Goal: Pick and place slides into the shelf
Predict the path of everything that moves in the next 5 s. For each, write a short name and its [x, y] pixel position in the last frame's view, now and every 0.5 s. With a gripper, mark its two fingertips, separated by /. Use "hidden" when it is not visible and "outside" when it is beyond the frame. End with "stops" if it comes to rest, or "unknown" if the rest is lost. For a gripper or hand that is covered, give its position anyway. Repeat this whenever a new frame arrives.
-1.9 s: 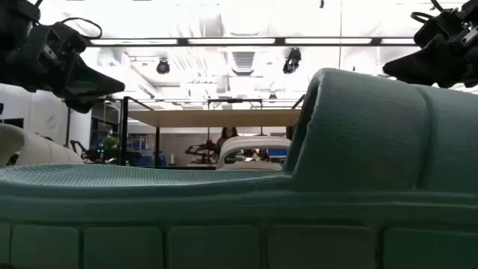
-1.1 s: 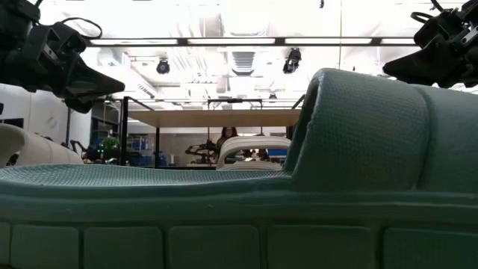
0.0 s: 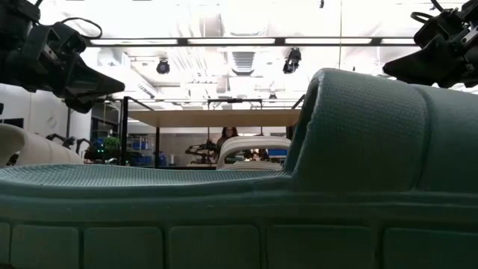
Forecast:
robot's left gripper: [122, 93]/[122, 93] [122, 93]/[122, 93] [122, 93]/[122, 93] [122, 93]/[122, 93] [122, 93]/[122, 93] [125, 82]/[125, 82] [126, 74]/[126, 74] [128, 60]/[128, 60] [136, 34]/[136, 34] outside outside
robot's right gripper: [384, 70]/[384, 70] [384, 70]/[384, 70] [383, 69]/[383, 69] [382, 65]/[382, 65] [371, 73]/[371, 73] [371, 73]/[371, 73] [368, 69]/[368, 69] [369, 47]/[369, 47] [375, 18]/[375, 18] outside outside

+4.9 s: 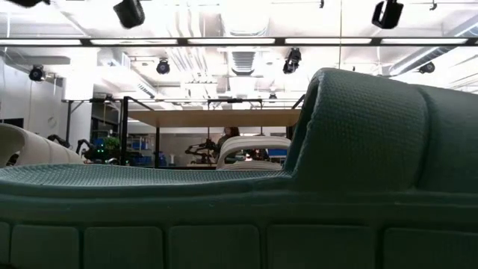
robot's right gripper: outside outside outside outside outside outside outside outside outside/[321, 10] [309, 33]/[300, 52] [300, 46]/[291, 75]

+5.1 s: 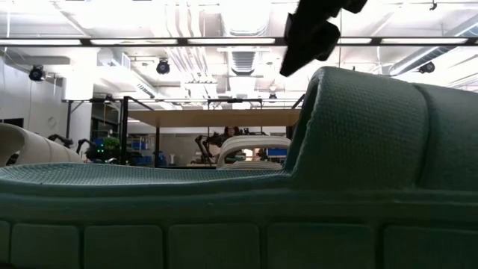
robot's right gripper: [292, 39]/[283, 71] [258, 32]/[256, 60] [265, 100]/[264, 107] [265, 108]/[265, 107] [272, 109]/[270, 108] [280, 119]/[278, 116] [282, 144]/[280, 137] [257, 163]/[262, 149] [259, 158]/[264, 143] [257, 144]/[263, 131] [253, 142]/[260, 130]

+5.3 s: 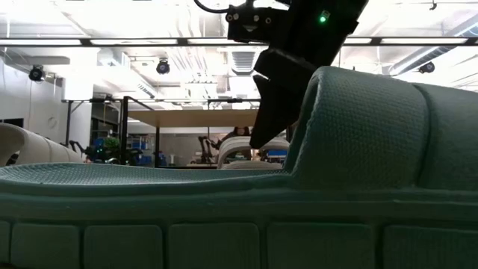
white slide sandal: [255, 164] [255, 164] [255, 165] [255, 165] [255, 164] [255, 162] [255, 164] [255, 158] [257, 149] [263, 118] [270, 81]
robot's right gripper: [255, 144]/[262, 131] [262, 153]/[268, 139] [257, 163]/[264, 147] [256, 167]/[263, 150] [253, 164]/[262, 149] [256, 159]/[259, 155] [259, 163]/[260, 163] [252, 155]/[252, 155] [259, 143]/[259, 143] [272, 100]/[272, 100] [274, 68]/[274, 68]

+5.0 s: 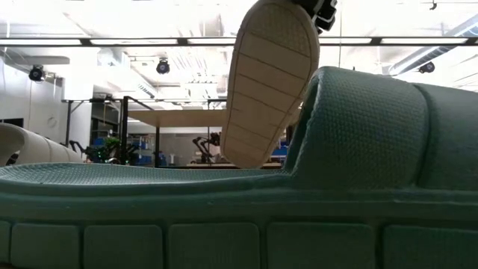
white slide sandal: [270, 81] [279, 74] [279, 46] [261, 23] [249, 10] [225, 4] [207, 2] hidden hidden hidden hidden
robot's right gripper: [274, 68]/[274, 68] [287, 56]/[288, 56] [291, 26]/[291, 27] outside outside outside outside outside outside outside outside

